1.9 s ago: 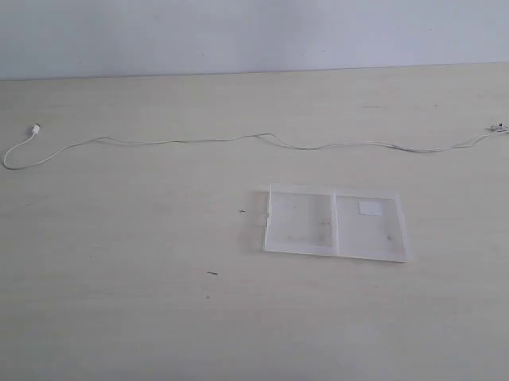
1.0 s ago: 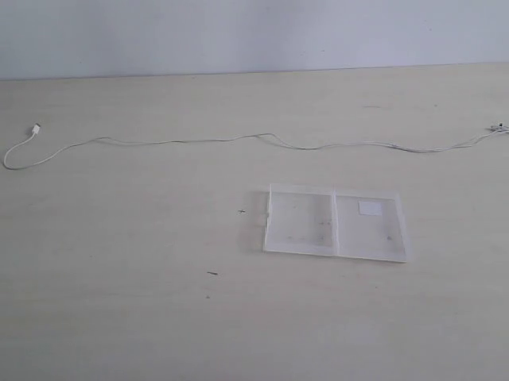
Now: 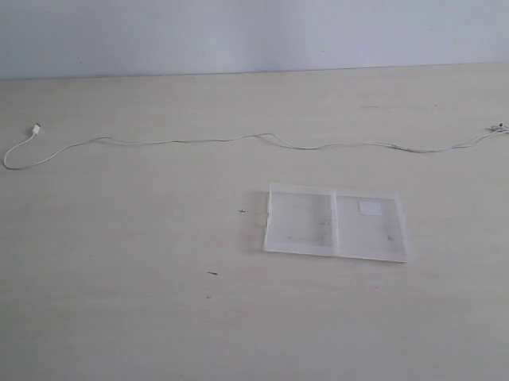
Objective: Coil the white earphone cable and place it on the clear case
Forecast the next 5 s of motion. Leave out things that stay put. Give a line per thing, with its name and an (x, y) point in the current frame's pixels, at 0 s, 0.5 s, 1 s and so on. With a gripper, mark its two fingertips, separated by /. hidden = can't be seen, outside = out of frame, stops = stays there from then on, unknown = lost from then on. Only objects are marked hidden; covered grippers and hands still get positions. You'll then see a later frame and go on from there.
white earphone cable: (262, 141) (262, 141) (262, 141) (262, 141) (262, 141) (262, 141) (262, 141) (262, 141) (263, 128) (274, 100) (310, 74)
robot's right gripper: outside outside (315, 87)/(315, 87) (273, 129)/(273, 126) (267, 144)/(271, 125) (276, 149)/(283, 131) (276, 150)/(282, 133) (279, 144)/(281, 140) (277, 128)/(278, 128) (292, 43)/(292, 43) outside

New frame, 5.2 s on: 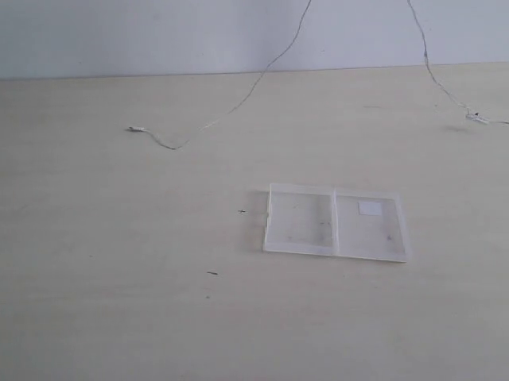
white earphone cable: (326, 67) (382, 85) (413, 99) (382, 91) (334, 98) (314, 107) (319, 102) (315, 109) (316, 103) (316, 99) (313, 110)
robot's left gripper: outside outside outside outside outside outside outside outside outside outside/(394, 3) outside/(386, 20)

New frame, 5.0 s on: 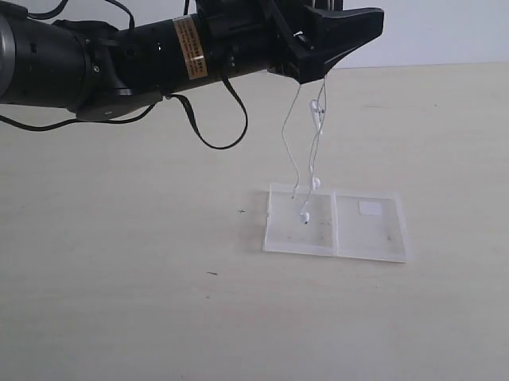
white earphone cable: (313, 110) (314, 102) (314, 101) (313, 106) (316, 102) (314, 104) (291, 98) (286, 83) (274, 85) (227, 98) (214, 100)
robot's left gripper: outside/(386, 20) (349, 14)/(377, 31) (348, 26)/(375, 45) (352, 35)/(366, 45) (358, 41)/(359, 41) (359, 41)/(359, 41) outside outside outside (268, 21)/(268, 21) (197, 23)/(197, 23)
robot's right gripper: outside outside outside outside outside outside outside outside (388, 34)/(404, 23) (351, 13)/outside (284, 54)/(312, 30)

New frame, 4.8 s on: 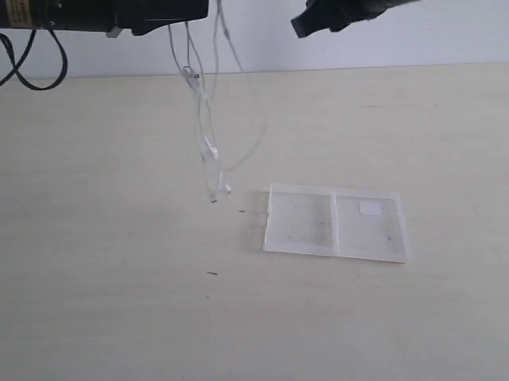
white earphone cable: (216, 99) (211, 102) (205, 104) (194, 99) (200, 106) (200, 105) (206, 111) (192, 101) (195, 110) (195, 106) (196, 101)
robot's left gripper: (213, 7)/(213, 7) (199, 24)/(199, 24) (201, 32)/(201, 33) (203, 35)/(203, 36) (204, 34)/(204, 34) (204, 34)/(204, 34) (204, 34)/(204, 34) (204, 34)/(204, 34) (205, 27)/(205, 27) (206, 11)/(206, 11) (206, 10)/(206, 11)
robot's right gripper: (306, 12)/outside (237, 43)/(271, 12) (230, 38)/(252, 5) (222, 70)/(239, 41) (202, 76)/(220, 43) (198, 101)/(214, 67) (186, 116)/(197, 80) (168, 145)/(176, 106) (150, 144)/(163, 108) (156, 144)/(170, 115) (163, 126)/(164, 124)

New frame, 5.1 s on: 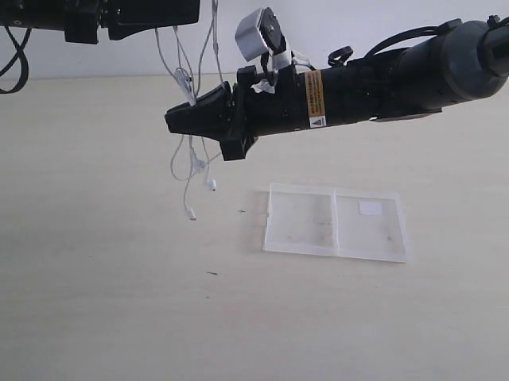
white earphone cable: (196, 100) (210, 86) (233, 84) (235, 81) (234, 83) (232, 86) (233, 91) (236, 99) (239, 107) stops
robot's left gripper: (206, 10)/(206, 11) (205, 16)/(205, 16) (196, 11)/(197, 11) (187, 11)/(188, 11) (182, 27)/(182, 27) (175, 34)/(175, 34) (187, 71)/(188, 71) (202, 115)/(202, 115) (221, 130)/(221, 131) (215, 98)/(222, 139) (200, 74)/(218, 110)
robot's right gripper: (163, 123)/(164, 123) (188, 107)/(188, 107) (217, 98)/(218, 98) (221, 85)/(221, 85) (229, 81)/(229, 81) (216, 89)/(216, 89) (211, 93)/(211, 92) (218, 94)/(219, 94) (220, 98)/(220, 98) stops

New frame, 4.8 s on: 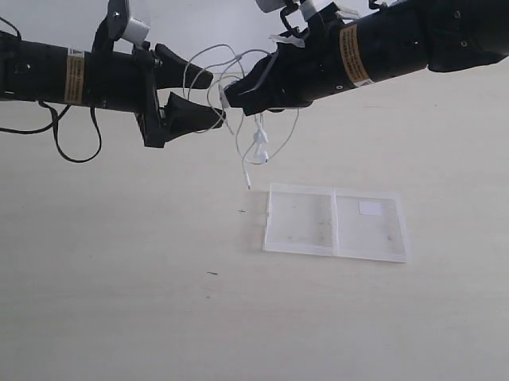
white earphone cable: (239, 108) (239, 106) (243, 106) (252, 98) (260, 89) (268, 80) (291, 69) (356, 71) (349, 134) (358, 167) (350, 190)
robot's left gripper: (215, 82)/(226, 121) (197, 50)/(216, 89) (180, 48)/(200, 89) (184, 16)/(204, 62) stops
robot's right gripper: (223, 98)/(224, 98) (224, 103)/(224, 102) (229, 104)/(229, 104) (233, 109)/(234, 109) (263, 85)/(263, 84) (258, 80)/(259, 80) (268, 61)/(269, 60) (365, 64)/(366, 64) (347, 141)/(347, 141) (367, 173)/(367, 173) (357, 191)/(357, 190)

